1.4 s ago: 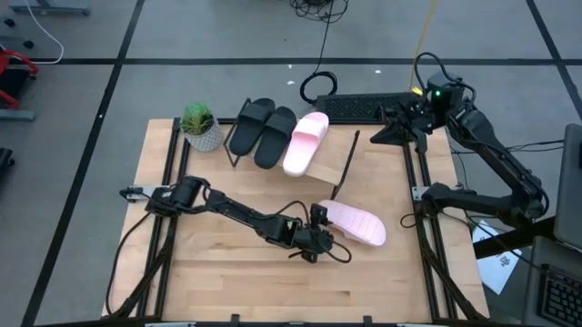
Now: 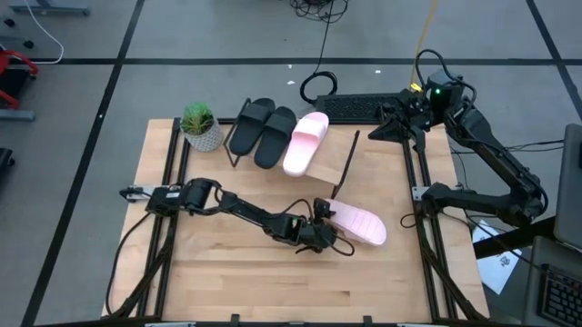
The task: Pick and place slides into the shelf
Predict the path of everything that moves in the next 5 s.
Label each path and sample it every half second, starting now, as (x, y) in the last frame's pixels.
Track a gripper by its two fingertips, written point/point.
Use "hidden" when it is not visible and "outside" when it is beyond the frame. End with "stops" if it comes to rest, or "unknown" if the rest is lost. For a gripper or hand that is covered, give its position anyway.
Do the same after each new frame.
pink slide: (353, 223) (360, 231) (368, 239) (359, 208) (339, 151) (327, 114) (325, 120) (325, 129) (328, 145) (330, 140) (331, 133)
robot's left gripper: (335, 212)/(332, 224) (335, 204)/(334, 211) (337, 229)/(336, 231) (347, 216)/(347, 220) (323, 175)/(326, 179) (309, 118)/(310, 120) (321, 141)/(322, 142) (306, 153)/(308, 154) (312, 169)/(313, 170) (313, 161)/(315, 161) (314, 161)/(316, 161)
robot's right gripper: (370, 137)/(370, 137) (370, 136)/(370, 136) (370, 136)/(370, 136) (378, 119)/(378, 119) (407, 124)/(407, 124) (383, 120)/(382, 119) (367, 113)/(359, 105) (371, 101)/(364, 94) (364, 105)/(356, 99) (362, 110)/(354, 105) (350, 109)/(347, 108)

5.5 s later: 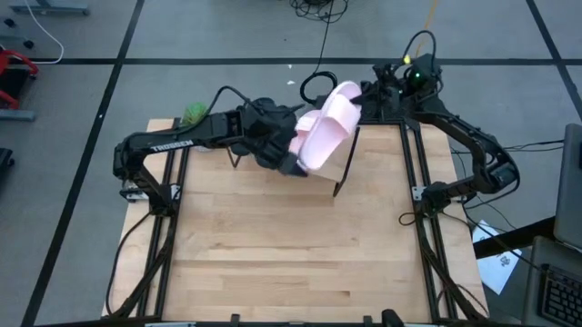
pink slide: (330, 126) (334, 131) (335, 136) (335, 138) (334, 141) (334, 142) (332, 142) (333, 144) (334, 147) (335, 150) (336, 153)
robot's left gripper: (304, 172)/(308, 175) (267, 166)/(274, 174) stops
robot's right gripper: (350, 101)/(350, 101) (354, 102)/(353, 102) (351, 114)/(351, 114) (352, 123)/(352, 123) (351, 120)/(352, 120) (348, 118)/(348, 118) (346, 121)/(346, 121) (348, 125)/(349, 124) (352, 121)/(352, 120) (347, 132)/(348, 131) (350, 136)/(351, 135)

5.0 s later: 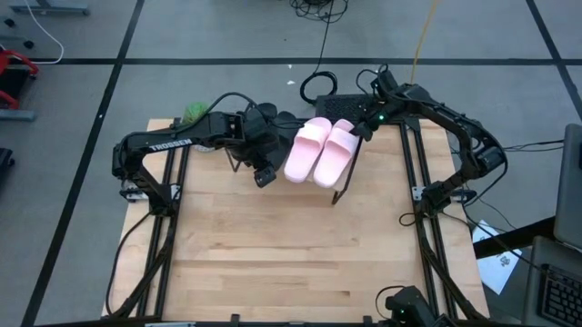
robot's left gripper: (267, 162)/(272, 173) (267, 162)/(272, 173) (267, 162)/(272, 173) (267, 162)/(271, 173) (267, 162)/(271, 173) (267, 162)/(271, 173) (267, 162)/(271, 173) (267, 162)/(272, 173) (267, 162)/(272, 173) (271, 163)/(275, 174) (307, 150)/(310, 164)
robot's right gripper: (350, 136)/(351, 135) (350, 136)/(351, 135) (348, 138)/(350, 134) (348, 137)/(351, 132) (348, 136)/(352, 131) (350, 124)/(354, 119) (354, 120)/(360, 114) (350, 124)/(355, 117) stops

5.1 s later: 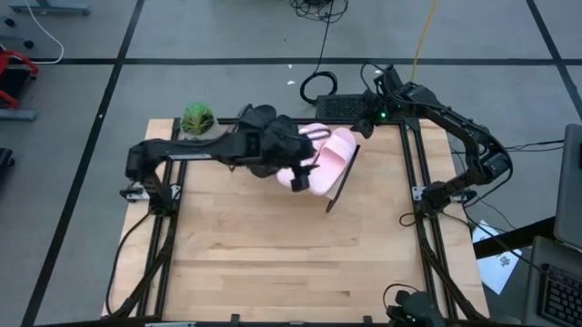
pink slide: (331, 161) (331, 161) (331, 161) (331, 161) (331, 160) (332, 160) (332, 162) (333, 166) (332, 169) (330, 173) (328, 177)
robot's left gripper: (314, 151)/(317, 165) (330, 147)/(333, 161) (332, 142)/(333, 155) (332, 141)/(333, 152) (333, 144)/(333, 150) (335, 149)/(335, 150) (336, 151)/(336, 152) (337, 154)/(337, 154) (337, 157)/(337, 157) (336, 161)/(336, 161) (333, 160)/(333, 160)
robot's right gripper: (349, 128)/(354, 122) (357, 126)/(362, 120) (362, 120)/(368, 114) (360, 115)/(366, 110) (358, 108)/(364, 103) (357, 106)/(364, 101) (358, 100)/(364, 95) (362, 97)/(369, 92) (362, 95)/(369, 91) (367, 92)/(375, 88) (367, 92)/(374, 88)

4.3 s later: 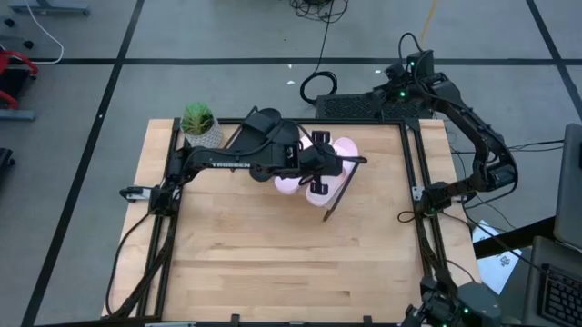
pink slide: (331, 172) (329, 176) (326, 179) (324, 183) stops
robot's left gripper: (336, 160)/(336, 160) (334, 162)/(334, 162) (331, 166)/(331, 166) (327, 170)/(327, 170) (323, 174)/(323, 174) (323, 170)/(323, 176) (313, 137)/(315, 151) (226, 102)/(236, 116) (193, 140)/(197, 154) (201, 179)/(201, 193) (197, 185)/(196, 197)
robot's right gripper: (365, 93)/(372, 89) (367, 92)/(374, 88) (367, 92)/(374, 88) (367, 92)/(374, 88) (367, 92)/(374, 88) (367, 94)/(374, 90) (366, 95)/(373, 91) (379, 84)/(386, 79) (415, 122)/(418, 113) (425, 177)/(424, 164) (412, 187)/(411, 175)

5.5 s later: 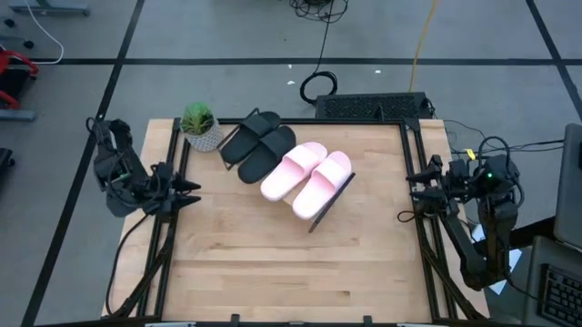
robot's left gripper: (202, 189)/(202, 200) (203, 189)/(202, 201) (202, 184)/(202, 196) (202, 184)/(202, 196) (202, 182)/(202, 194) (197, 168)/(201, 178) (213, 192)/(215, 201) (231, 200)/(232, 210) (234, 196)/(235, 206) stops
robot's right gripper: (411, 192)/(407, 179) (412, 175)/(410, 163) (433, 165)/(429, 151) (434, 171)/(425, 157) (407, 162)/(402, 151) (390, 145)/(393, 137) (388, 145)/(391, 138) (386, 148)/(388, 140) (380, 152)/(383, 144) (385, 138)/(393, 133) (386, 134)/(394, 129)

